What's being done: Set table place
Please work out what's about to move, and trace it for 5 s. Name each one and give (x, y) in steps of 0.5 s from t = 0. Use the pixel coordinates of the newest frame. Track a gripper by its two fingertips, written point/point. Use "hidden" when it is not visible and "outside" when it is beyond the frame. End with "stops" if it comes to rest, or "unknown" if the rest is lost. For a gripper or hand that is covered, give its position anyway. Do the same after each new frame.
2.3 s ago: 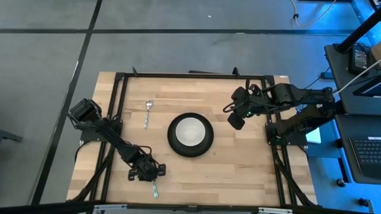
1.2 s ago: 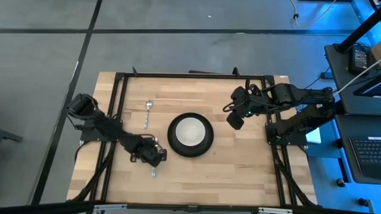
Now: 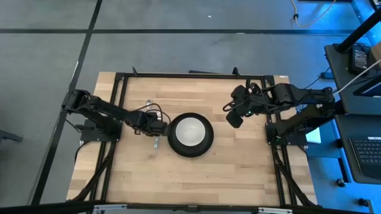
robot's left gripper: (158, 133)/(159, 133) (160, 132)/(160, 132) (162, 135)/(162, 135) (161, 134)/(163, 134) (161, 135)/(163, 135) (159, 131)/(161, 131) (141, 119)/(144, 119) (145, 114)/(147, 114) (146, 116)/(149, 117) (149, 117)/(149, 118) (144, 117)/(144, 117)

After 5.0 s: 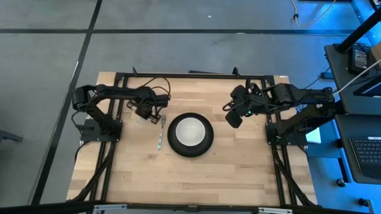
spoon with light blue handle: (146, 112) (154, 109) (162, 128) (169, 133) (174, 132) (178, 134) (180, 132) stops
robot's left gripper: (144, 117)/(144, 117) (152, 109)/(152, 110) (156, 130)/(156, 130) (160, 137)/(160, 137) (176, 130)/(176, 130) (177, 136)/(177, 136) (177, 133)/(177, 133) (178, 130)/(178, 132) (178, 130)/(178, 131) (181, 130)/(181, 131) (192, 110)/(192, 111)

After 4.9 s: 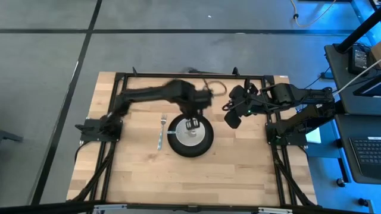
robot's left gripper: (192, 114)/(192, 115) (162, 78)/(162, 79) (148, 78)/(148, 79) (132, 72)/(132, 73) (113, 72)/(113, 73) (98, 71)/(97, 72) (89, 79)/(89, 79) (110, 99)/(110, 100) (127, 112)/(127, 112) (139, 121)/(138, 122) (143, 125)/(143, 126)
robot's right gripper: (226, 106)/(229, 102) (224, 106)/(226, 102) (249, 94)/(250, 90) (269, 87)/(270, 82) (264, 97)/(265, 94) (261, 106)/(260, 102) (255, 111)/(254, 107) (251, 110)/(251, 107) (250, 113)/(250, 109) stops

